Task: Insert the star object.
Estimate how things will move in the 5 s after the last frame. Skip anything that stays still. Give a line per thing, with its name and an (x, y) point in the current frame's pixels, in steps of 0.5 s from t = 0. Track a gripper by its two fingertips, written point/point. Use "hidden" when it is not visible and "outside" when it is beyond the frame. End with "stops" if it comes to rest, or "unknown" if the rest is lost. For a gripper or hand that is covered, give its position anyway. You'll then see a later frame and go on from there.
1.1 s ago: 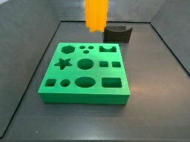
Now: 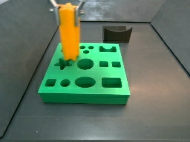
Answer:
orange star peg: (70, 32) (64, 36) (58, 39) (52, 40) (49, 38) (49, 37) (51, 37) (53, 41) (53, 41) (52, 40) (50, 40)
green shape board: (85, 72) (86, 73) (87, 74) (82, 76) (79, 77) stops
gripper: (75, 25)/(61, 24) (63, 29)/(48, 27) (60, 35)/(45, 32) (57, 35)/(43, 31) (52, 35)/(38, 31) (52, 27)/(38, 24) (52, 32)/(40, 27) (53, 36)/(43, 30) (51, 36)/(42, 30) (51, 34)/(42, 29) (47, 34)/(40, 29)

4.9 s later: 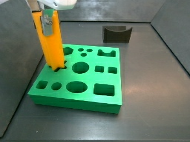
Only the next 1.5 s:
orange star peg: (50, 39) (52, 41) (53, 43) (53, 54)
gripper: (47, 33)/(40, 28) (50, 34)/(43, 29) (51, 34)/(43, 29) (50, 49)/(42, 43)

